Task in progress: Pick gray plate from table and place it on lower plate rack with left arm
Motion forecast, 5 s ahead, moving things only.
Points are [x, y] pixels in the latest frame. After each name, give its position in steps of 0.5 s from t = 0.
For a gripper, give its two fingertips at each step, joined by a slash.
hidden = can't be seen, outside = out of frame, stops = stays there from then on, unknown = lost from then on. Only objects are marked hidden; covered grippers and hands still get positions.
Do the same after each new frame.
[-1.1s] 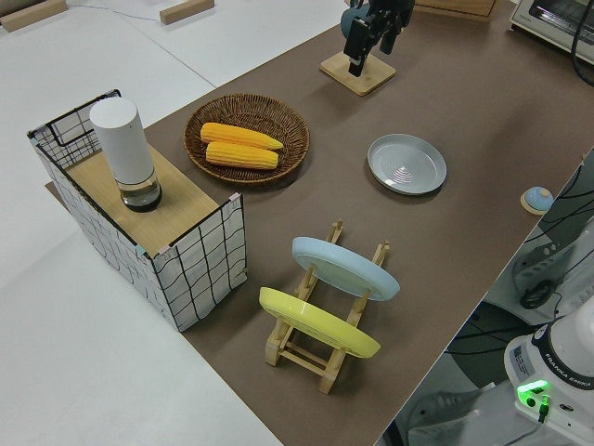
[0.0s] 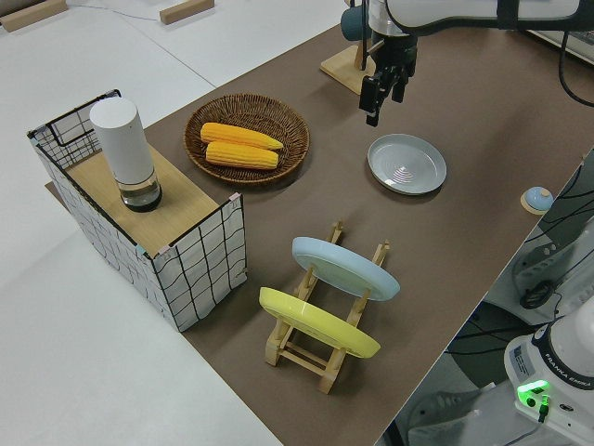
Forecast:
gray plate: [407, 164] [407, 164] [407, 164] [407, 164] [402, 161] [390, 153] [373, 162] [361, 175] [366, 203] [367, 217] [366, 223]
black robot gripper: [372, 124]/[397, 100] [378, 155]/[400, 131] [376, 179]/[397, 155] [376, 189]/[393, 170] [378, 184]/[387, 173] [375, 170]/[378, 165] [362, 167]/[364, 163] [352, 168]/[355, 164] [358, 183]/[360, 180] [360, 189]/[364, 189] [361, 188]/[368, 192]

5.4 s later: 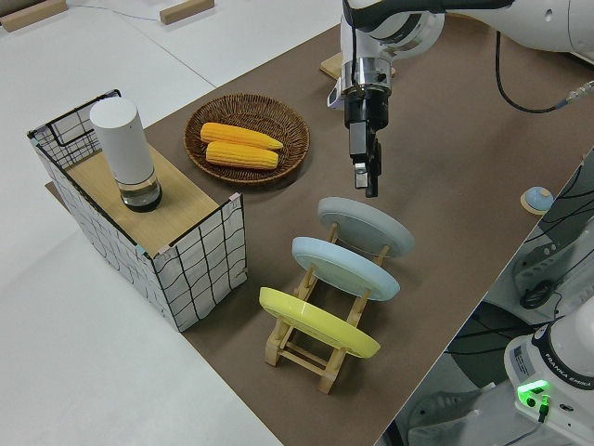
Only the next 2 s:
black robot gripper: [361, 187]/[371, 195] [370, 146]/[380, 144] [376, 107]/[388, 96] [370, 77]/[391, 61] [365, 56]/[394, 35]

